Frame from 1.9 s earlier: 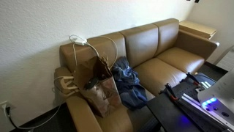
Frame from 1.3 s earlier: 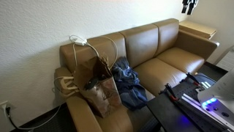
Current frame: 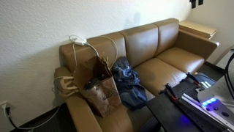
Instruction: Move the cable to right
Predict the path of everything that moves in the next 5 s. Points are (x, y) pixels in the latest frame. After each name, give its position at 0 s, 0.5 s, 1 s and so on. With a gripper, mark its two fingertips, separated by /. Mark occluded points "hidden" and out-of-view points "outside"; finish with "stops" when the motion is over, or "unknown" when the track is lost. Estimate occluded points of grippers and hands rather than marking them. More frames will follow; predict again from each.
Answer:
gripper: (193, 8)/(200, 5) (181, 17)/(193, 13) (184, 15)/(201, 10) (163, 29)/(178, 26) (139, 37)/(153, 35) (135, 36)/(149, 35) (118, 37)/(129, 40) (99, 38)/(111, 43) (97, 39)/(107, 45) (90, 42)/(96, 49) (90, 43)/(95, 50)

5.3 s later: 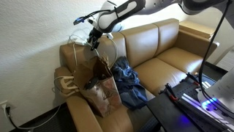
gripper: (89, 43)/(92, 50) (81, 40)/(81, 49) (81, 41)/(84, 51) (82, 29)/(85, 40) (84, 34)/(86, 44) (92, 34)/(90, 42) (91, 33)/(87, 39) (91, 33)/(87, 39) (90, 33)/(85, 37) (90, 37)/(85, 41) (90, 41)/(85, 46)

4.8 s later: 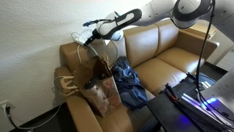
gripper: (90, 41)/(85, 46) (88, 42)/(84, 46) (82, 40)/(80, 44) (82, 38)/(82, 38) (83, 38)/(82, 39) (84, 36)/(81, 41) (85, 37)/(82, 44) (82, 39)/(79, 45) (82, 41)/(81, 44) (84, 41)/(84, 41) (85, 38)/(85, 38)

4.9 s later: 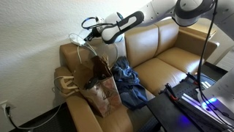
gripper: (85, 40)/(85, 40) (85, 22)/(84, 23) (91, 41)/(88, 43) (92, 40)/(87, 44) (91, 38)/(86, 41) (89, 42)/(84, 45) (87, 41)/(81, 45) (78, 43)/(75, 46) (80, 41)/(80, 41) (85, 38)/(84, 38) (86, 23)/(86, 23)

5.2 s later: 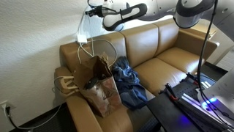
gripper: (86, 13)/(86, 13) (86, 7)/(86, 7) (91, 14)/(87, 15) (101, 20)/(95, 22) (100, 24)/(93, 25) (100, 25)/(94, 26) (100, 30)/(94, 30) (101, 31)/(95, 31) (104, 35)/(99, 34) (104, 32)/(100, 33) (105, 40)/(103, 42)

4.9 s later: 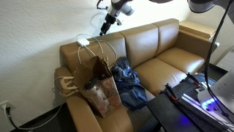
gripper: (104, 34)/(101, 36) (104, 55)/(103, 59) (103, 55)/(101, 60) (104, 55)/(101, 56) (104, 56)/(104, 56) (105, 56)/(104, 56) (105, 56)/(104, 56) (105, 57)/(105, 57) (105, 57)/(105, 59) (104, 57)/(105, 59) (89, 55)/(90, 58)

